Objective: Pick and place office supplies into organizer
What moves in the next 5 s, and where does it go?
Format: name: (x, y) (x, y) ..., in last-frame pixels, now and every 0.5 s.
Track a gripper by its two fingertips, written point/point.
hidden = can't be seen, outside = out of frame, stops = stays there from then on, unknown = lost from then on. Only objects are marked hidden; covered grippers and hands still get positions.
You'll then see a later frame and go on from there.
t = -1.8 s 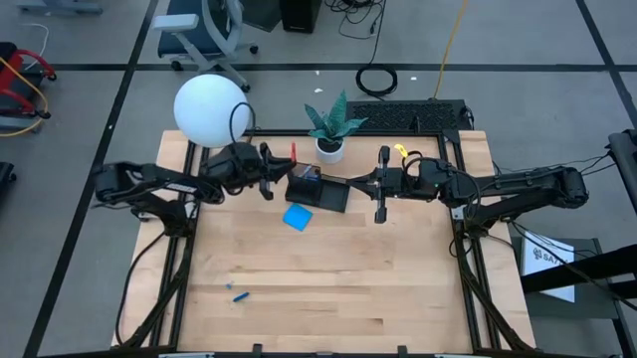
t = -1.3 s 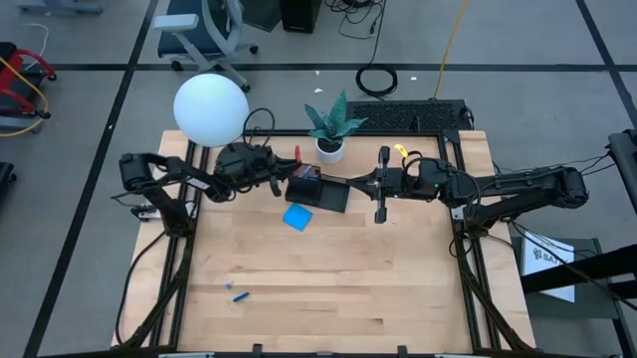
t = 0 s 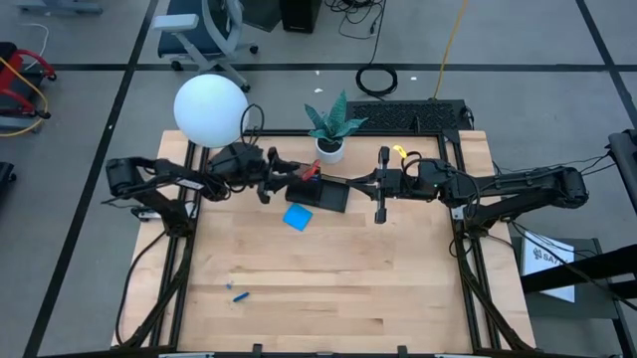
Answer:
robot's left gripper: (301, 168)/(299, 178) (295, 183)/(291, 195) (288, 196)/(285, 209) (279, 224)/(276, 239) (271, 255)/(269, 270) (256, 282)/(256, 296) (244, 286)/(246, 300) (237, 291)/(239, 305) (239, 289)/(241, 303) (241, 292)/(241, 293) (254, 278)/(254, 279)

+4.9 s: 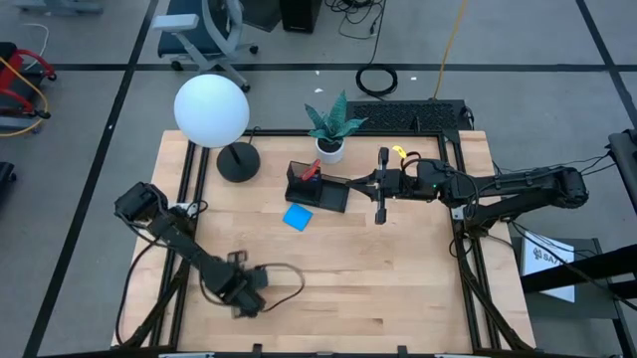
robot's left gripper: (247, 285)/(247, 286) (275, 256)/(275, 257) (296, 222)/(296, 223) (302, 200)/(302, 201) (299, 185)/(299, 186) (299, 184)/(299, 186) (297, 180)/(299, 187) (298, 183)/(301, 193) (298, 181)/(300, 191) (300, 182)/(303, 192) (294, 191)/(296, 201)

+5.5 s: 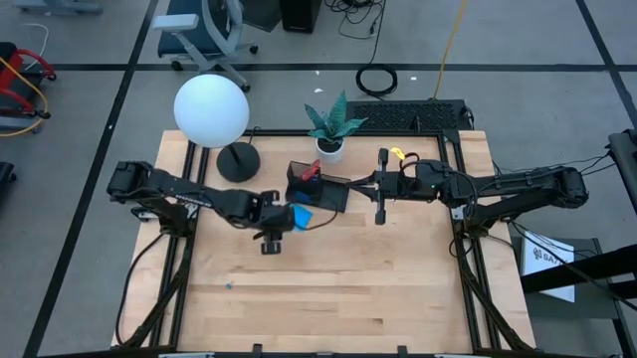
robot's left gripper: (283, 219)/(283, 229) (263, 247)/(263, 258) (247, 263)/(251, 273) (236, 277)/(243, 285) (224, 278)/(231, 286) (224, 284)/(231, 291) (225, 282)/(232, 290) (228, 288)/(235, 295) (227, 286)/(234, 293) (228, 284)/(233, 294) (230, 278)/(228, 290)

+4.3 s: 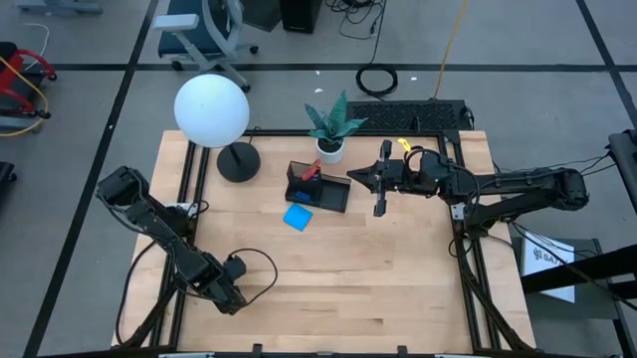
robot's left gripper: (228, 286)/(234, 294) (229, 279)/(232, 290) (236, 285)/(229, 295) (239, 287)/(229, 293) (238, 284)/(228, 289) (241, 287)/(231, 292) (240, 289)/(230, 295) (237, 289)/(229, 293) (233, 291)/(233, 291) (243, 301)/(241, 303) (254, 303)/(254, 312)

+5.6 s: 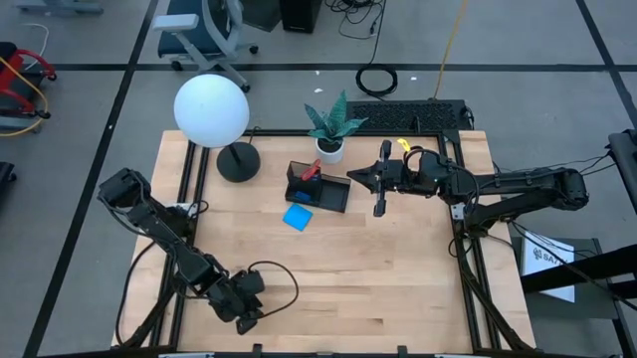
robot's left gripper: (261, 308)/(263, 317) (265, 306)/(268, 314) (249, 289)/(256, 296) (237, 292)/(245, 298) (228, 288)/(236, 294) (223, 284)/(231, 289) (224, 285)/(232, 291) (223, 284)/(231, 290) (226, 283)/(232, 289) stops

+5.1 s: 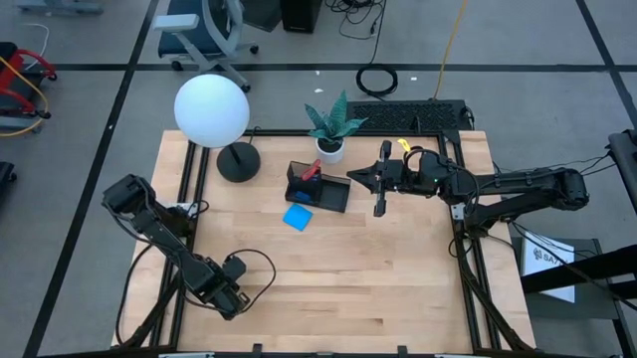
robot's left gripper: (232, 285)/(234, 287) (242, 278)/(245, 281) (269, 254)/(271, 257) (292, 233)/(294, 236) (304, 208)/(306, 211) (303, 189)/(305, 192) (300, 182)/(303, 185) (301, 185)/(304, 190) (299, 180)/(305, 189) (295, 183)/(299, 192) (288, 187)/(292, 195)

